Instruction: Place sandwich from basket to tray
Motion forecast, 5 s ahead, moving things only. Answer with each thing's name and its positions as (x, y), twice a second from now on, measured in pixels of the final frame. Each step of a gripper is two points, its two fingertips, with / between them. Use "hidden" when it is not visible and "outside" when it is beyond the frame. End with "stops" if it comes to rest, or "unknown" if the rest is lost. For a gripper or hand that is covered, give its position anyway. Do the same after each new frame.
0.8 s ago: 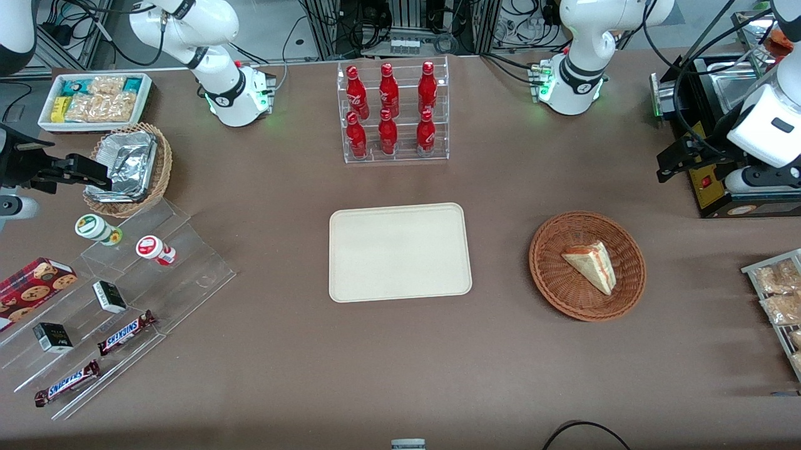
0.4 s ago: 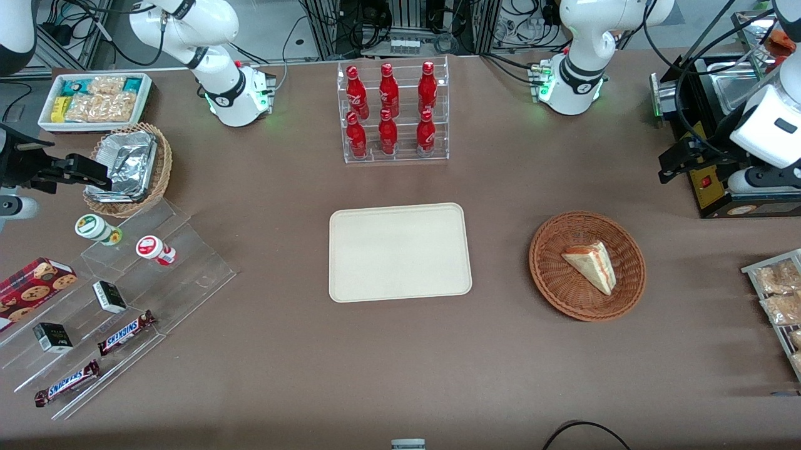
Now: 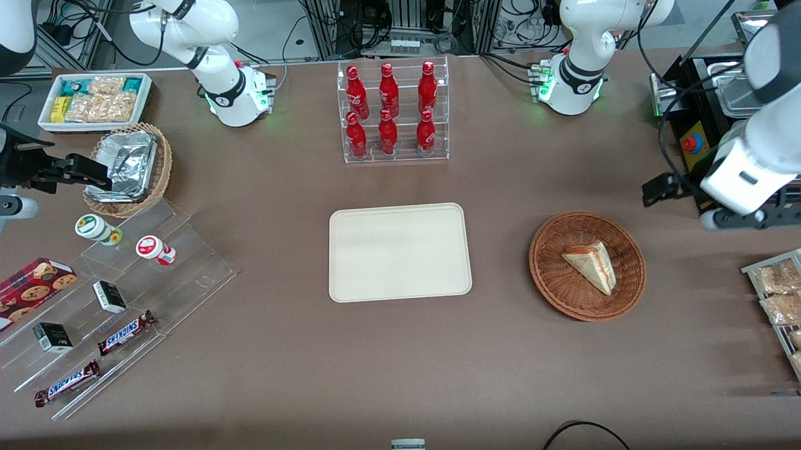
triangular sandwich: (592, 265) (592, 265) (592, 265) (592, 265) (592, 265) (592, 265) (584, 268) (544, 260) (499, 252) (462, 249) (424, 247)
gripper: (646, 204)/(694, 201) (620, 239)/(660, 230) (605, 255)/(635, 239) (594, 257)/(622, 240) (587, 261)/(614, 245) (583, 263)/(603, 251) (583, 264)/(591, 259) (564, 245)/(570, 243) (486, 232)/(491, 231) (432, 230)/(437, 229) (402, 225)/(407, 225)

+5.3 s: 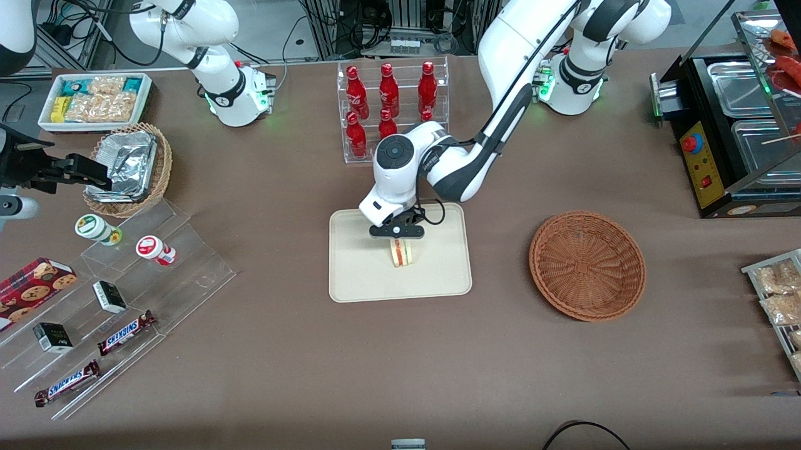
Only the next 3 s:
gripper: (396, 228)/(402, 228) (393, 230)/(405, 230) (392, 235)/(428, 231) (454, 224)/(494, 212) (548, 203)/(594, 192) (634, 180)/(684, 176) (660, 169)/(711, 167)

